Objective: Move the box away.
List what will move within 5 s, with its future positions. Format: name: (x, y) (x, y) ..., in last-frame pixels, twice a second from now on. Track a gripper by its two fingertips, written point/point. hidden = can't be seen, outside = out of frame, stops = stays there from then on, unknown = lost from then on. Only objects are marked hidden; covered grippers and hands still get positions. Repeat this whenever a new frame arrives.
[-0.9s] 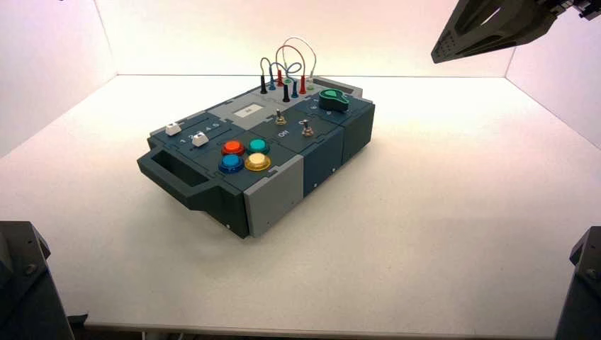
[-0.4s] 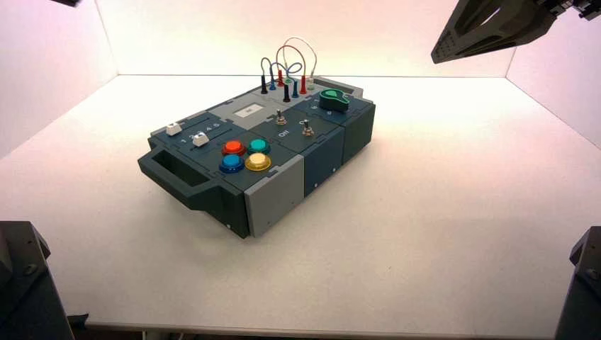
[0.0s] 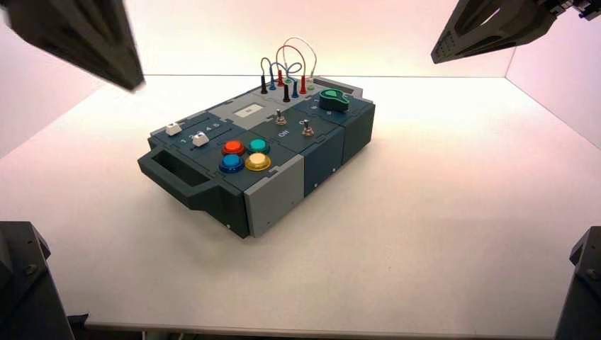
dark control box with buttons and wires: (262, 147) (262, 147) (262, 147) (262, 147) (262, 147) (262, 147) (263, 147) (267, 145) (275, 139) (282, 127) (280, 116)
robot's left gripper: (111, 86)/(111, 86) (179, 131)/(179, 131) (185, 162)/(186, 162) (196, 193)/(196, 193) (206, 209)/(206, 209) (214, 203)/(215, 203) (216, 206)/(217, 206) (222, 204)/(222, 204) (244, 189)/(244, 189) (265, 169)/(265, 169) (255, 148)/(255, 148)
robot's right gripper: (455, 53)/(455, 53) (452, 48)/(452, 48) outside outside outside outside outside outside outside outside outside

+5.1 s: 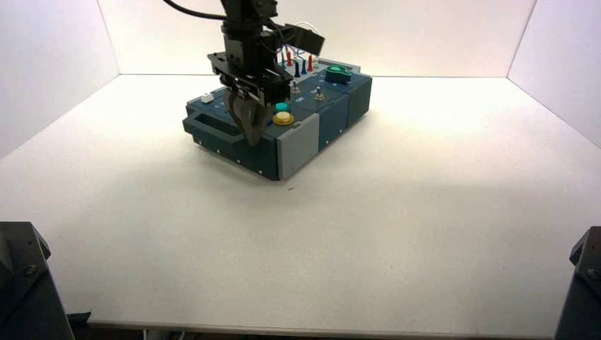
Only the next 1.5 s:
robot's left gripper: (251, 141)/(251, 141) (258, 131)/(259, 131) (260, 127)/(261, 127) (253, 56)/(253, 56)
robot's right gripper: outside outside outside (426, 4)/(426, 4)

